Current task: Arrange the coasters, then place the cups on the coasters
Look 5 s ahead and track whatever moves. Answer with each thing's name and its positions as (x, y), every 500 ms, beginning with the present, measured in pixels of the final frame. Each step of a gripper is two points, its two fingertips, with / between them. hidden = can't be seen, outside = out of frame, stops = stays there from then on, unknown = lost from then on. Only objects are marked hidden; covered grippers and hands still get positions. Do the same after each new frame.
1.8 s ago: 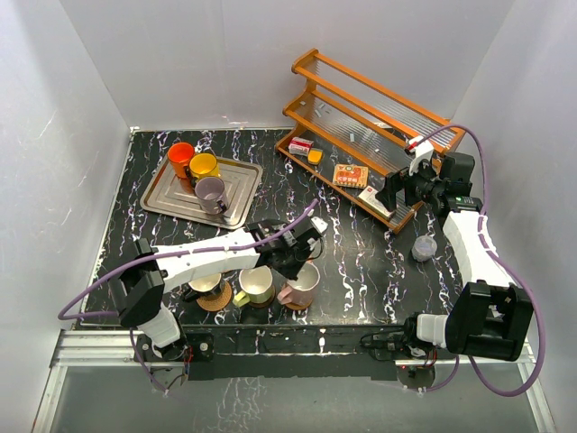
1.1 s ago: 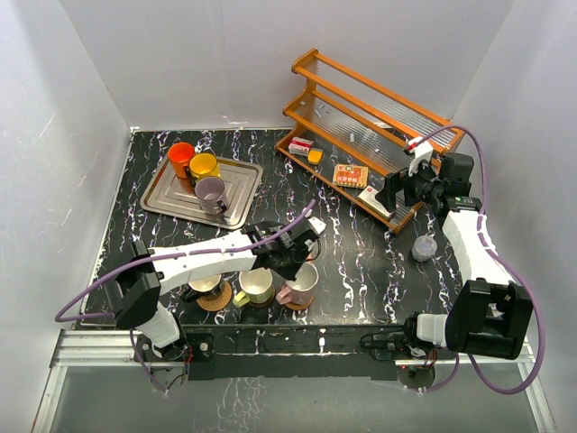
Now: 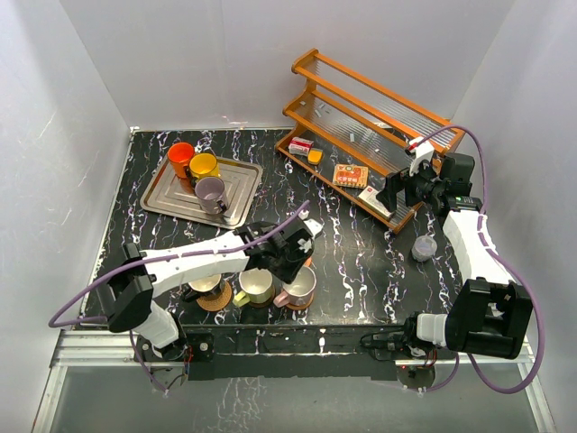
purple mug: (212, 195) (212, 195) hidden (212, 195) (212, 195) (213, 196) (212, 196) (210, 197) (224, 187) (277, 212) (294, 240)
robot's left gripper: (288, 273)/(294, 278) (280, 251)/(296, 261) (262, 191)/(282, 208) (210, 161)/(235, 170) (185, 178)/(204, 179) (195, 192)/(205, 192) (199, 193)/(203, 193) (198, 194)/(201, 195) (212, 178)/(214, 179) (274, 197)/(275, 199) (292, 226)/(293, 228)

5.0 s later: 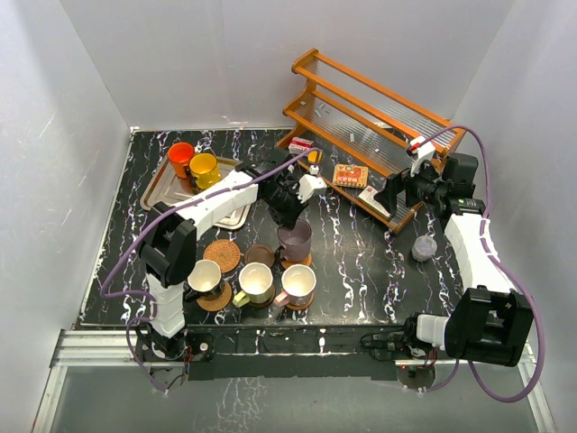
robot's left gripper: (292, 226)/(293, 228) (291, 235)/(292, 237) (293, 235)/(293, 237) (296, 238)/(297, 240) (297, 238)/(297, 240) (296, 238)/(298, 244) (294, 221)/(299, 236) (249, 174)/(264, 189) (178, 161)/(200, 166) (179, 169)/(196, 171) (185, 166)/(199, 166)

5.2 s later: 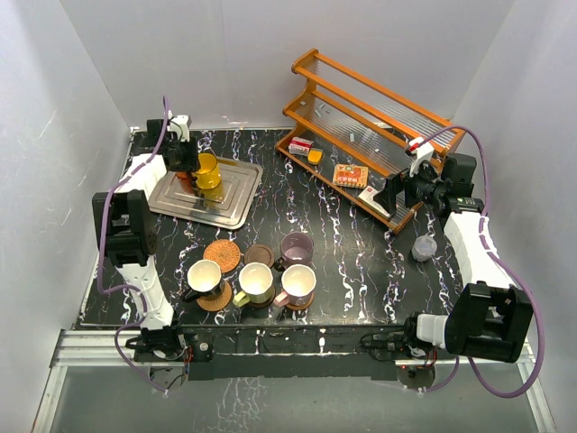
yellow mug: (205, 170) (206, 170) (212, 172) (217, 173) (222, 172) (240, 188) (257, 220) (256, 234) (255, 243) stops
robot's left gripper: (188, 166)/(199, 166) (193, 163)/(201, 163) (204, 167)/(209, 167) (209, 168)/(211, 168) (211, 163)/(213, 163) (235, 184)/(238, 185) (249, 214)/(252, 215) (249, 228)/(251, 229) (243, 236)/(246, 237) stops
robot's right gripper: (374, 196)/(398, 182) (374, 196)/(398, 182) (374, 196)/(398, 182) (374, 196)/(398, 183) (374, 197)/(398, 183) (374, 196)/(398, 183) (375, 202)/(399, 189) (375, 207)/(400, 194) stops

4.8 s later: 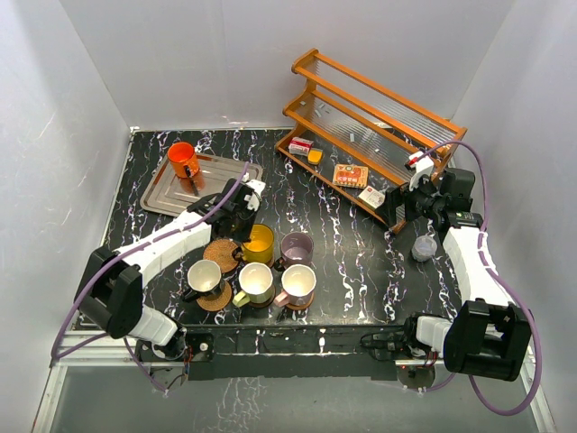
robot's left gripper: (246, 235)/(249, 236) (246, 239)/(248, 241) (247, 242)/(249, 243) (246, 243)/(249, 244) (247, 243)/(249, 244) (247, 242)/(251, 243) (242, 235)/(255, 242) (216, 202)/(244, 215) (172, 164)/(205, 171) (140, 154)/(170, 150) (148, 152)/(171, 148)
robot's right gripper: (376, 209)/(401, 196) (375, 211)/(400, 198) (375, 211)/(400, 198) (376, 211)/(401, 197) (376, 211)/(401, 197) (376, 210)/(401, 197) (376, 210)/(402, 196) (380, 194)/(407, 181) (376, 188)/(402, 175) (375, 190)/(402, 176) (374, 193)/(400, 178)

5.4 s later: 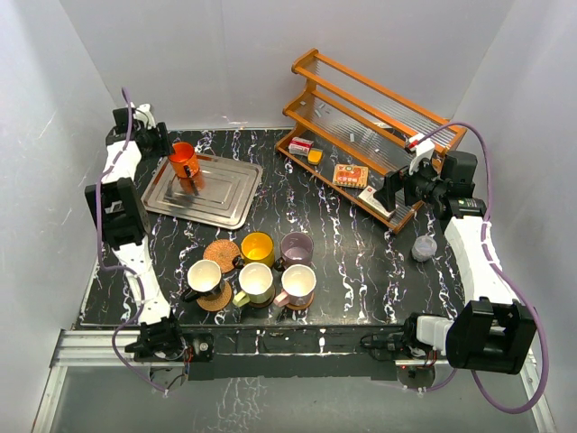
orange mug: (183, 161) (183, 160) (183, 158) (183, 156) (184, 158) (187, 167) (193, 181) (201, 204) (207, 227) (211, 237) (215, 243)
robot's left gripper: (160, 155)/(174, 152) (172, 155)/(177, 154) (175, 155)/(177, 155) (174, 151)/(175, 151) (172, 148)/(173, 148) (173, 153)/(174, 154) (180, 167)/(181, 168) (192, 191)/(193, 192) (203, 210)/(204, 211) (211, 222)/(211, 223) (216, 227)/(216, 228)

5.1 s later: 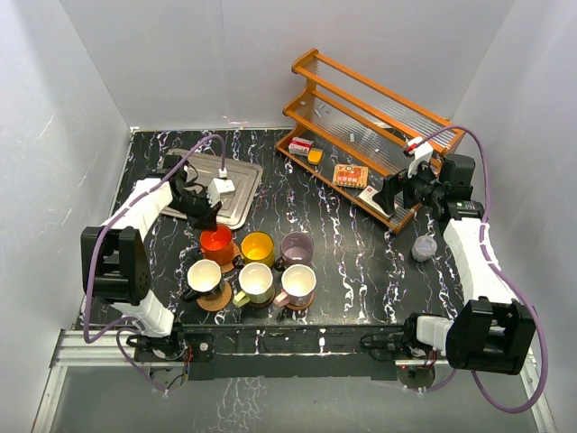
robot's left gripper: (217, 228)/(217, 229) (218, 230)/(219, 231) (219, 231)/(219, 232) (218, 232)/(219, 234) (217, 232)/(219, 237) (206, 209)/(218, 230) (178, 175)/(207, 191) (159, 164)/(192, 174) (138, 162)/(172, 162) (137, 154)/(172, 154) (145, 151)/(179, 154)
robot's right gripper: (373, 196)/(399, 182) (373, 196)/(399, 182) (373, 196)/(399, 182) (373, 196)/(399, 182) (373, 196)/(399, 182) (374, 196)/(399, 182) (369, 181)/(396, 165) (370, 161)/(401, 147) (387, 146)/(423, 137) (385, 140)/(423, 130) (381, 157)/(416, 145)

